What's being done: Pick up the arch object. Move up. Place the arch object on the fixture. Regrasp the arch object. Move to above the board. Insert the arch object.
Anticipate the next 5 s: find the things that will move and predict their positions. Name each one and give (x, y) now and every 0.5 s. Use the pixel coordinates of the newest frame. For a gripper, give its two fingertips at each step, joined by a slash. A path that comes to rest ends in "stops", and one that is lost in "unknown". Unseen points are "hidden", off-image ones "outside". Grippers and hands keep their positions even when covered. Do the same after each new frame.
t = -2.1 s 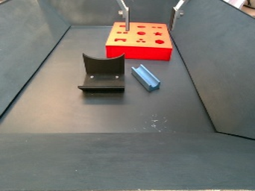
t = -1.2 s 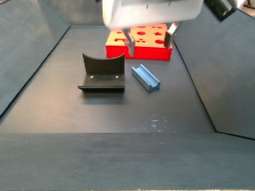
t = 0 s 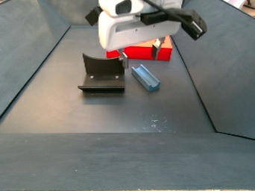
blue arch block: (146, 78) (146, 78) (146, 78) (146, 77) (147, 74) (146, 73) (147, 71) (147, 65) (148, 59) (149, 49) (150, 37)
gripper: (127, 67)/(152, 59) (126, 76)/(150, 68) (133, 83)/(157, 75) (144, 86)/(158, 80) (145, 81)/(156, 78) (145, 81)/(155, 77) (145, 80)/(156, 76) (146, 78)/(156, 75) (146, 69)/(157, 66) (146, 60)/(158, 57) (147, 46)/(160, 43)

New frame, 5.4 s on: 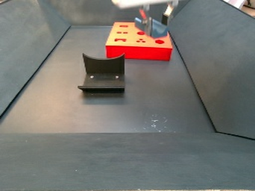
blue arch block: (151, 28) (143, 16) (134, 7) (125, 7) (114, 8) (101, 14) (102, 26) hidden hidden hidden (102, 69)
gripper: (149, 33)/(162, 30) (140, 16)/(154, 15) (127, 11)/(141, 12) (118, 11)/(132, 12) (107, 16)/(122, 17) (93, 24)/(109, 24) (94, 33)/(110, 33) (97, 62)/(111, 61) (96, 79)/(109, 78) (88, 77)/(116, 76) (84, 59)/(115, 58)

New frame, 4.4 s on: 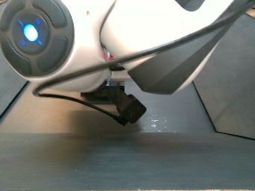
gripper: (89, 79)/(117, 79) (84, 63)/(115, 62) (81, 42)/(114, 41) (84, 8)/(117, 6) (84, 8)/(117, 4) (84, 9)/(117, 5) (84, 8)/(119, 5) (84, 6)/(120, 5) (85, 5)/(121, 3) (85, 9)/(120, 6) (89, 34)/(121, 32)

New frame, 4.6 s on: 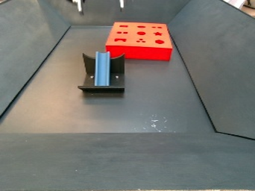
blue arch block: (102, 69) (102, 69) (102, 69) (103, 64) (104, 56) (101, 36) (98, 16) hidden hidden hidden hidden
gripper: (85, 14)/(121, 11) (89, 38)/(121, 35) (91, 56)/(120, 54) (97, 65)/(114, 64) (98, 53)/(111, 52) (94, 33)/(109, 32) (90, 7)/(107, 8) outside outside outside outside

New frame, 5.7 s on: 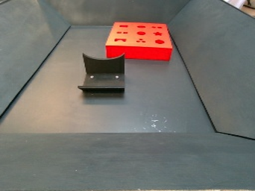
blue arch block: hidden hidden hidden (123, 2) (119, 9) (115, 16) (113, 23) (115, 26) (117, 26) (118, 27) (119, 27)
gripper: outside outside outside outside (108, 8)/(120, 8) (107, 16)/(118, 16) (108, 21)/(118, 21) (107, 23)/(118, 23) (111, 23)/(122, 23) (112, 23)/(123, 23) (114, 25)/(125, 25)

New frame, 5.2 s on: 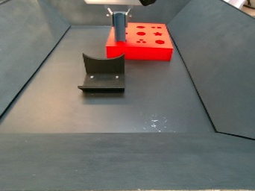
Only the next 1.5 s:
blue arch block: (120, 27) (126, 34) (122, 38) (119, 44)
red board with shaped holes: (139, 41) (145, 42) (141, 44) (139, 45)
gripper: (114, 25)/(125, 26) (120, 33)/(131, 33) (117, 37)/(127, 37) (114, 43)/(125, 43)

